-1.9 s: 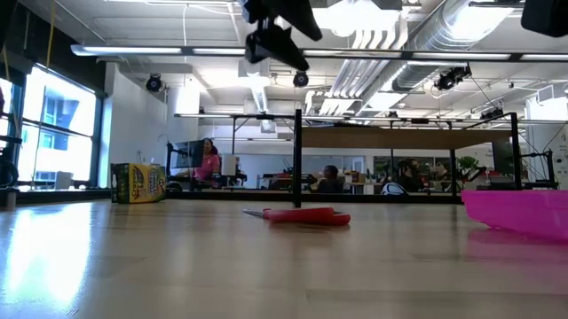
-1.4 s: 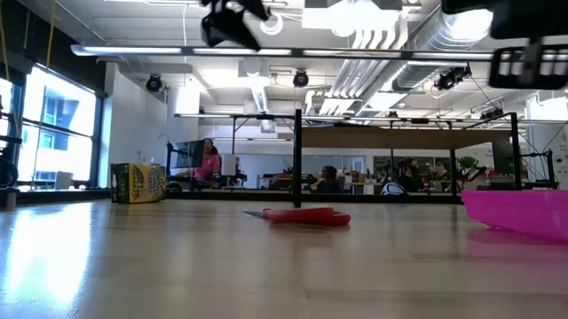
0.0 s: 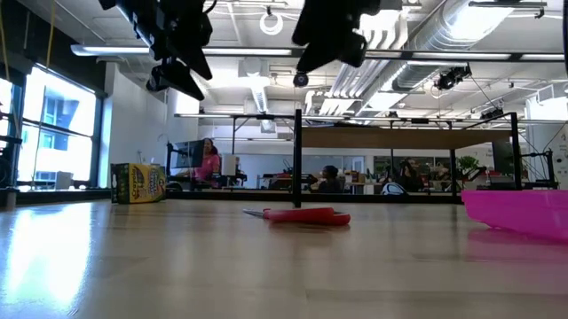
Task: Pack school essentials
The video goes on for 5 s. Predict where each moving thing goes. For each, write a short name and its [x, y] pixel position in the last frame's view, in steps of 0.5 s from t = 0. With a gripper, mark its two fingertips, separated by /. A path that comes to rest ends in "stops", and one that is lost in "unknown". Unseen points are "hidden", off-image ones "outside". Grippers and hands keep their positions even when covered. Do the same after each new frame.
red-handled scissors: [302, 215] [302, 215] [302, 215] [302, 215] [299, 215] [295, 197] [298, 152] [301, 107] [324, 75] [385, 60] [455, 61]
robot's left gripper: [203, 98]/[210, 80] [189, 110]/[197, 97] [183, 111]/[190, 101] [181, 112]/[187, 102] [181, 112]/[187, 104] [181, 112]/[187, 104] [180, 113]/[185, 105] [180, 113]/[185, 105] [175, 115]/[182, 106] stops
robot's right gripper: [297, 47]/[302, 71] [273, 132]/[284, 146] [274, 191]/[286, 198] [281, 217]/[294, 219] [298, 228]/[306, 229] [306, 229]/[307, 229] [308, 209]/[309, 209] [298, 117]/[298, 117] [330, 71]/[330, 71] [421, 56]/[420, 57] [510, 55]/[510, 55]

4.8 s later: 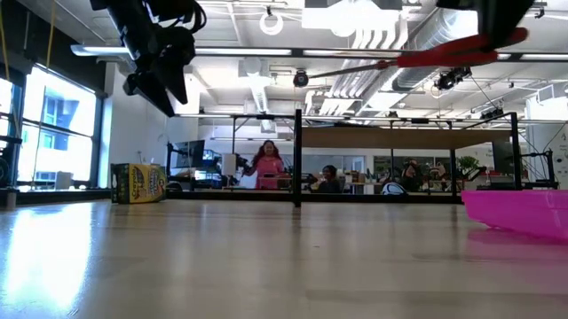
red-handled scissors: [433, 56] [488, 70] [534, 74] [554, 78] hidden hidden hidden hidden hidden hidden hidden
robot's left gripper: [173, 115]/[185, 104] [173, 115]/[186, 104] [173, 115]/[187, 104] [173, 115]/[188, 103] [172, 115]/[188, 103] [172, 115]/[189, 103] [172, 115]/[189, 103] [172, 115]/[189, 103] [172, 116]/[188, 104] [165, 119]/[182, 112] [144, 128]/[162, 126]
robot's right gripper: [487, 54]/[487, 54] [562, 67]/[561, 67] outside outside outside outside outside outside outside [565, 111]/[562, 127] [385, 88]/[395, 99]

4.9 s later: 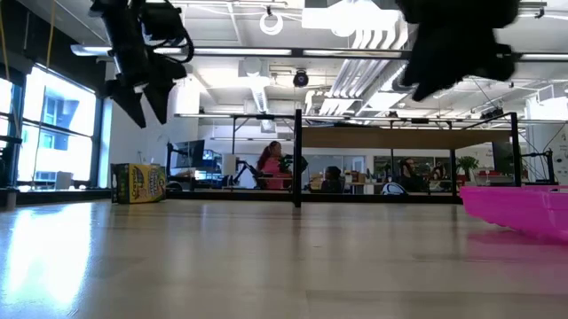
yellow crayon box: [138, 183] [138, 183] [138, 183] [139, 183] [142, 183] [144, 183] [169, 153] [192, 94] [212, 30] [226, 2] hidden
robot's left gripper: [145, 125]/[164, 122] [142, 146]/[160, 146] [137, 157]/[158, 159] [136, 167]/[155, 170] [139, 172]/[151, 175] [143, 174]/[149, 174] [164, 153]/[168, 148] [196, 76]/[193, 64] outside outside outside
robot's right gripper: [407, 93]/[416, 106] [349, 86]/[357, 95] [334, 76]/[341, 83] [347, 56]/[352, 62] [344, 42]/[349, 49] [344, 42]/[350, 49] [343, 21]/[348, 33] outside outside outside outside

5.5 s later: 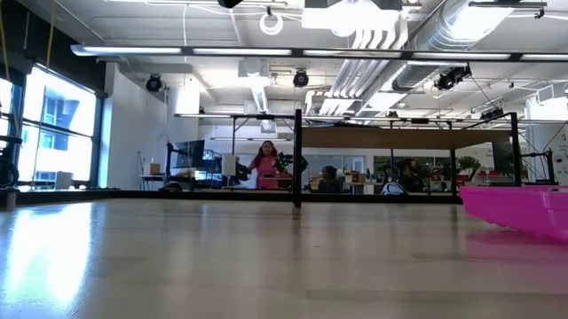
yellow crayon box: hidden hidden [371, 5] [376, 4] [387, 1] hidden hidden hidden hidden hidden hidden
robot's left gripper: outside outside outside outside [334, 11]/outside outside [294, 13]/outside stops

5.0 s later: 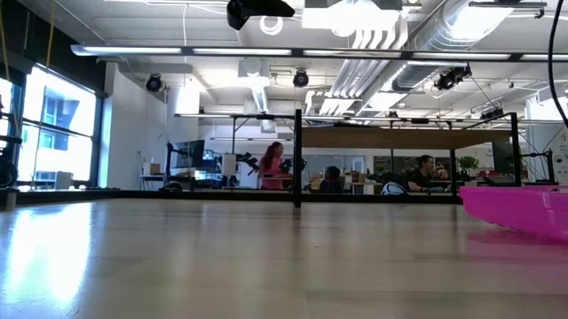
robot's left gripper: [295, 13]/outside [295, 13]/outside [295, 13]/outside [295, 13]/outside [295, 13]/outside [295, 13]/outside [295, 13]/outside [289, 15]/outside outside outside outside
robot's right gripper: outside outside outside outside outside outside outside outside [497, 154]/[529, 189] [489, 191]/[530, 221] [483, 219]/[500, 229]

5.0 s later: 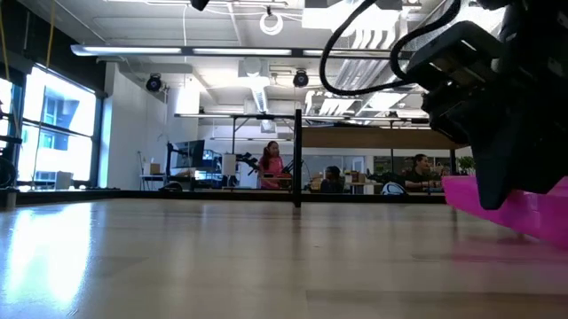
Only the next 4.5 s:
yellow crayon box: hidden hidden [466, 188] [355, 192] [335, 196] stops
translucent pencil case with pink lid: [518, 206] [484, 206] [451, 205] [353, 209] [336, 211] stops
robot's left gripper: outside outside outside outside outside outside outside [179, 7]/outside [198, 29]/outside [193, 77]/[177, 31]
robot's right gripper: [483, 219]/[500, 229] [431, 204]/[433, 205] [324, 174]/[325, 175] [215, 178]/[216, 179] [197, 170]/[215, 184] [194, 123]/[215, 142] [262, 82]/[283, 98] [327, 82]/[341, 96] [340, 84]/[351, 98] [341, 98]/[351, 112]

